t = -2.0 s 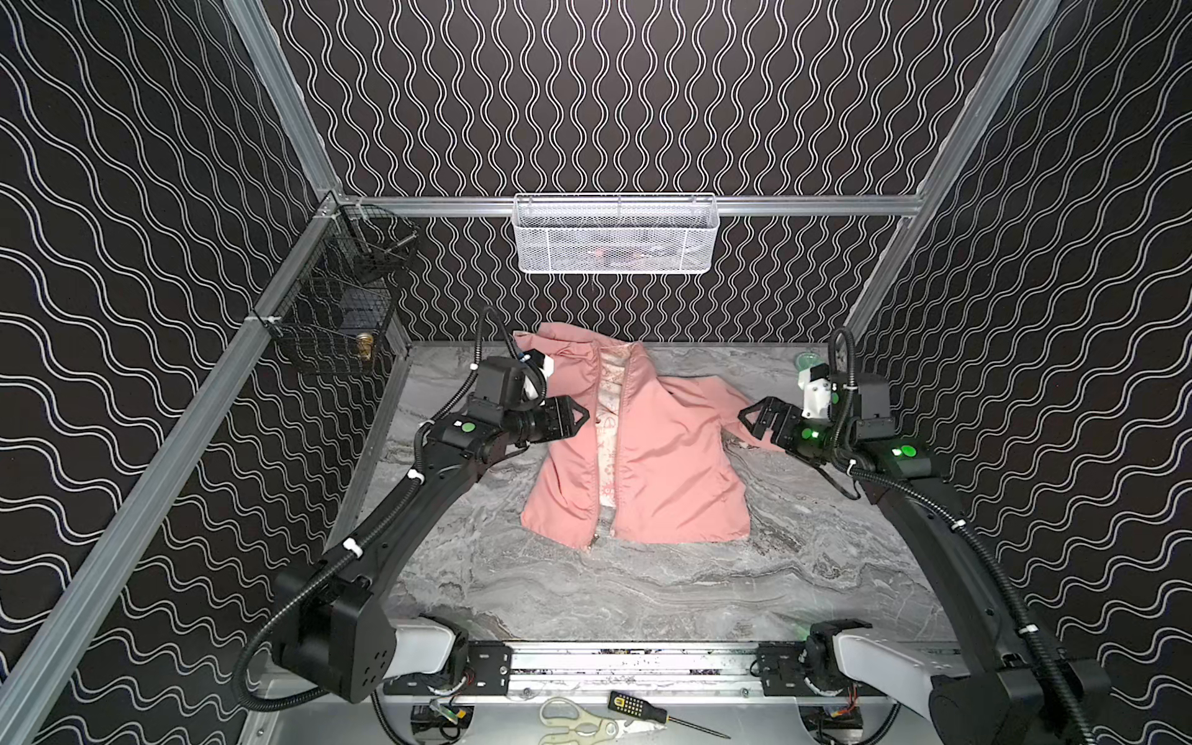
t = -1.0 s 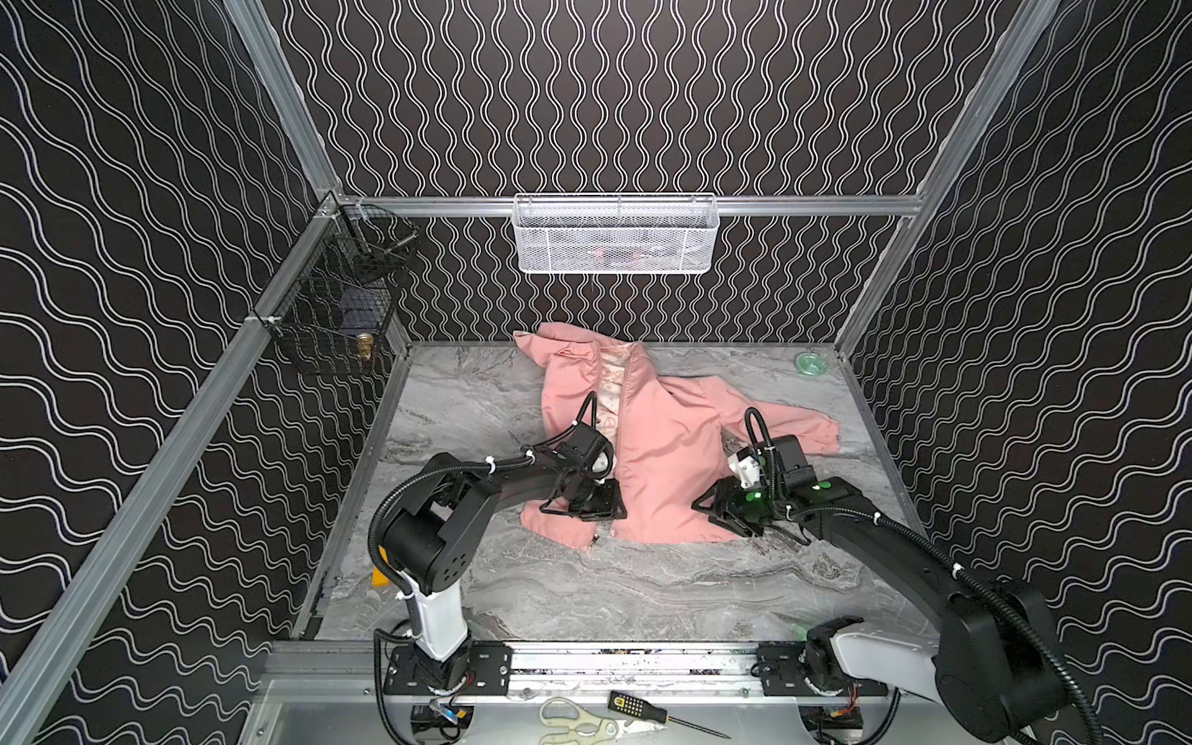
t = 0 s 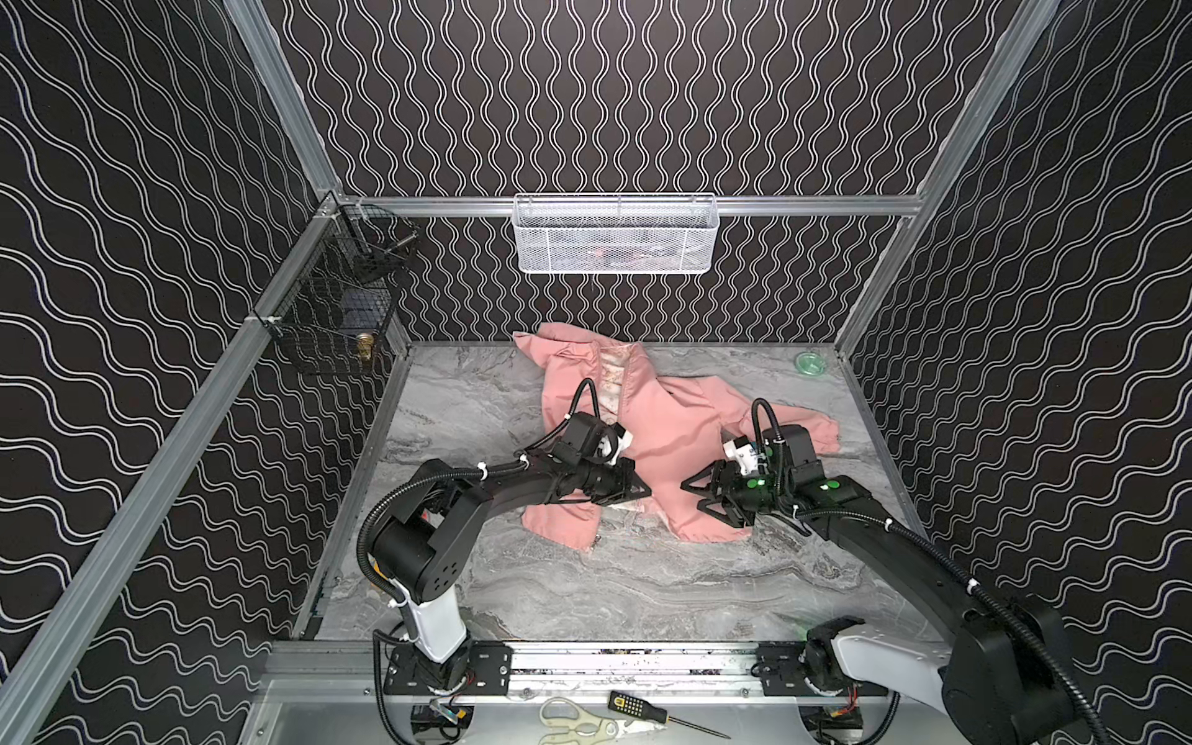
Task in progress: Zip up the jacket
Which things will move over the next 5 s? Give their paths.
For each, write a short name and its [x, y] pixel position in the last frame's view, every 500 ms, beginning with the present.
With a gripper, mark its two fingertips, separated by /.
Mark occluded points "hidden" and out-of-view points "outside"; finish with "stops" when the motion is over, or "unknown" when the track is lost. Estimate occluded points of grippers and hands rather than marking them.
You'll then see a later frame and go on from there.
robot's left gripper: [650, 493]/[651, 493] [673, 447]/[674, 446] [677, 436]/[677, 436] [679, 438]/[680, 437] [679, 440]/[680, 440] [677, 442]/[677, 442] [673, 442]/[674, 441] [665, 442]/[665, 442] stops
robot's right gripper: [682, 486]/[697, 504] [680, 458]/[690, 487] [676, 444]/[685, 473] [676, 448]/[680, 460] [674, 449]/[676, 454] [673, 451]/[675, 456] [670, 454]/[671, 459] [666, 455]/[668, 459] stops

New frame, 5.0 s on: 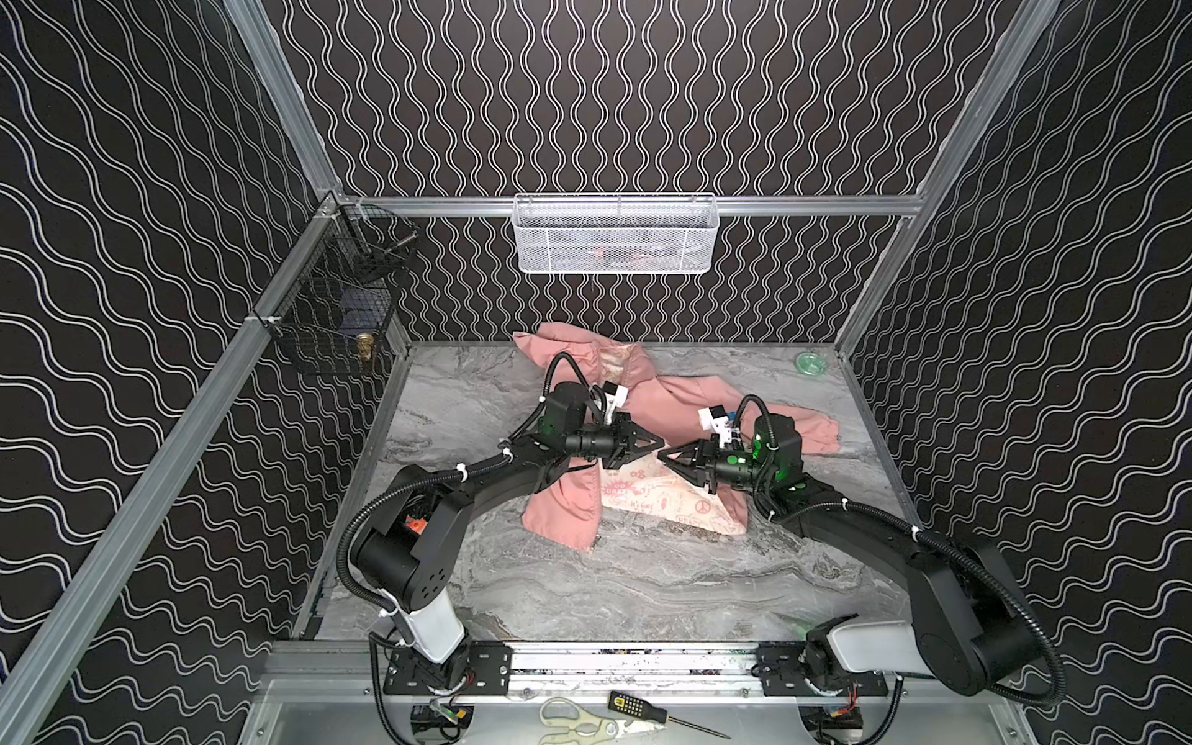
robot's left gripper: [662, 443]/[663, 442] [658, 443]/[662, 438] [602, 446]/[612, 440] [539, 475]/[553, 470] [556, 554]/[569, 541] [565, 566]/[578, 548] [573, 552]/[584, 535] [576, 545]/[587, 528] [576, 543]/[585, 525] [575, 539]/[584, 521] [578, 524]/[587, 507]
robot's right gripper: [659, 455]/[659, 458] [656, 456]/[656, 456] [671, 447]/[671, 447] [740, 454]/[740, 454] [703, 486]/[703, 487] [648, 504]/[649, 505] [608, 518]/[608, 518] [596, 527]/[596, 527] [587, 523]/[587, 524] [582, 529]/[583, 529] [583, 533]/[583, 533]

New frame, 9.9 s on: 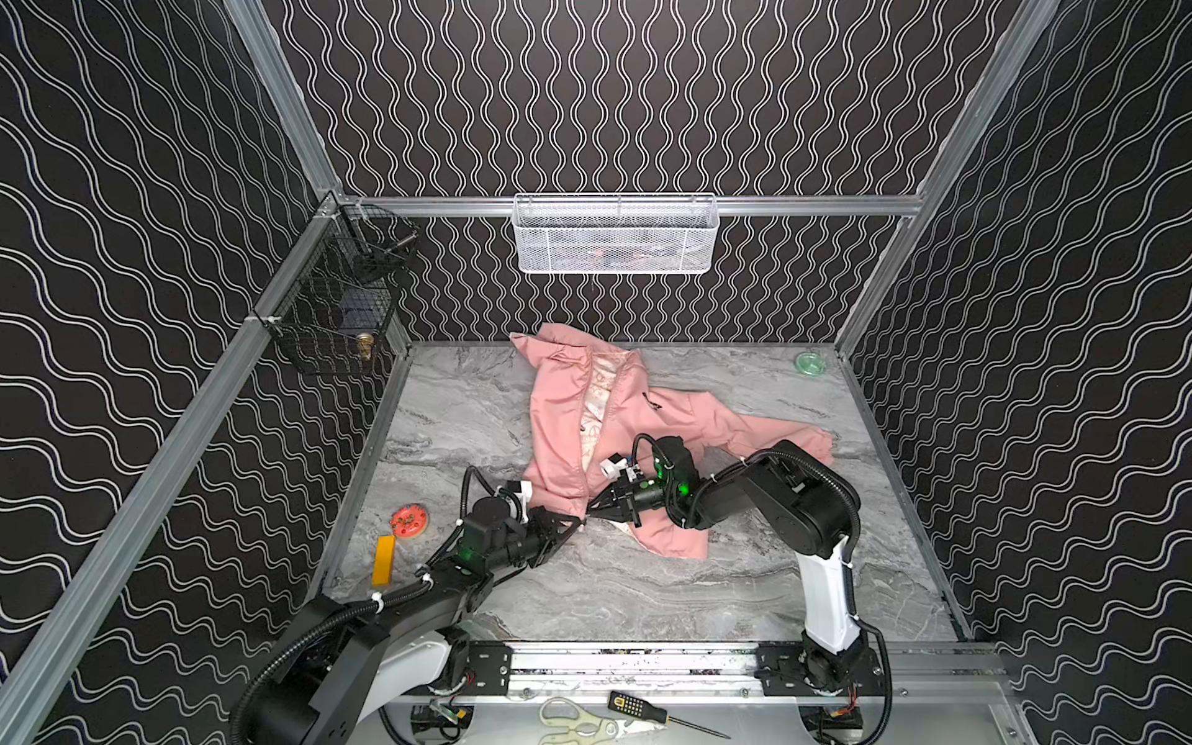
pink jacket: [633, 440] [636, 438] [640, 436] [648, 431] [655, 426] [656, 418] [652, 414] [650, 415] [647, 417] [639, 415] [632, 408]
robot's left gripper: [579, 524]/[580, 522] [582, 520]/[583, 519] [595, 487]/[596, 486] [605, 426]/[605, 426] [599, 383]/[600, 382] [591, 369]/[591, 369] [592, 351]/[592, 350] [589, 343]/[589, 343] stops
robot's right gripper: [583, 511]/[583, 511] [585, 511]/[585, 511] [628, 485]/[628, 485] [684, 426]/[685, 426] [714, 381]/[714, 382] [706, 358]/[706, 358] [673, 343]/[674, 343] [672, 345]/[673, 345] [653, 353]/[653, 354] [631, 343]/[631, 343] [624, 322]/[624, 323]

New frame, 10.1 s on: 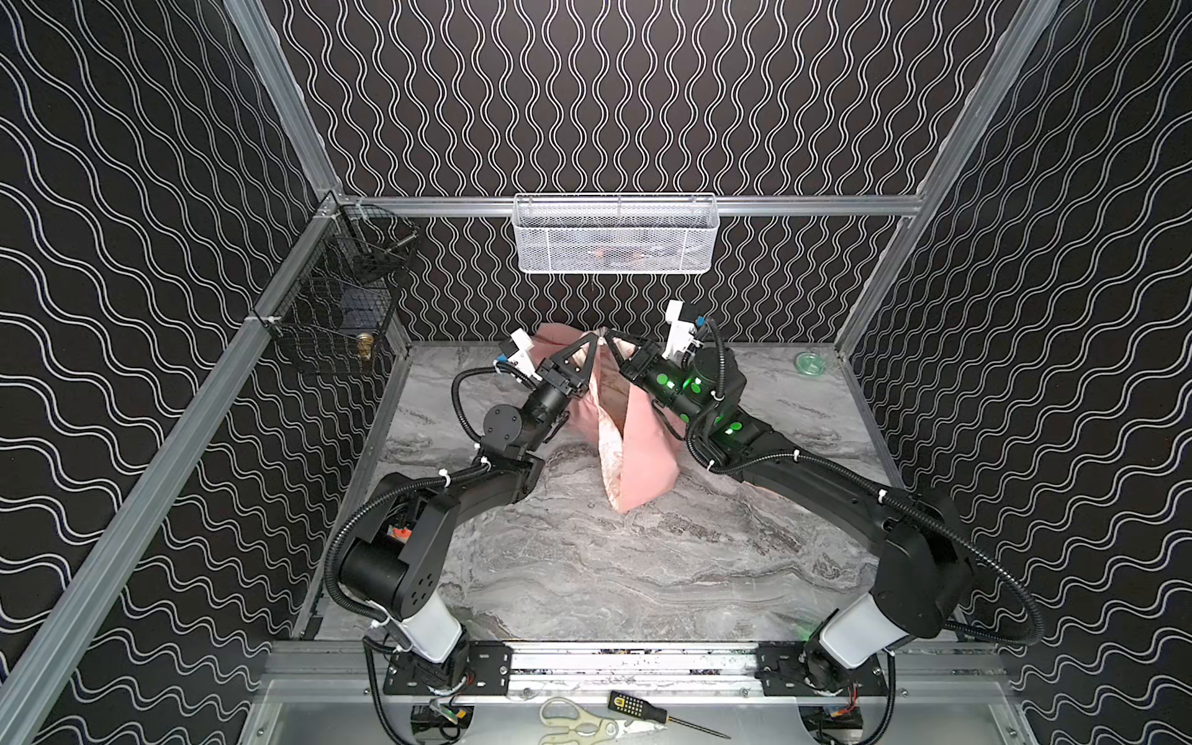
robot's left gripper: [593, 335]/[593, 335] [597, 336]/[596, 335] [599, 334]/[599, 333] [597, 330]/[597, 330] [598, 328]/[598, 328] [600, 334]/[600, 334] [604, 342]/[604, 342] [604, 340]/[604, 340] [604, 345]/[604, 345] [592, 347]/[592, 347] [591, 370]/[591, 370]
robot's right gripper: [607, 335]/[607, 335] [610, 339]/[611, 339] [613, 342]/[614, 342] [609, 341]/[609, 341] [608, 345]/[608, 345] [610, 351]/[610, 352] [615, 359]/[615, 359] [613, 358]/[613, 358] [613, 363]/[613, 363] [610, 393]/[613, 403] [635, 382]/[650, 392]

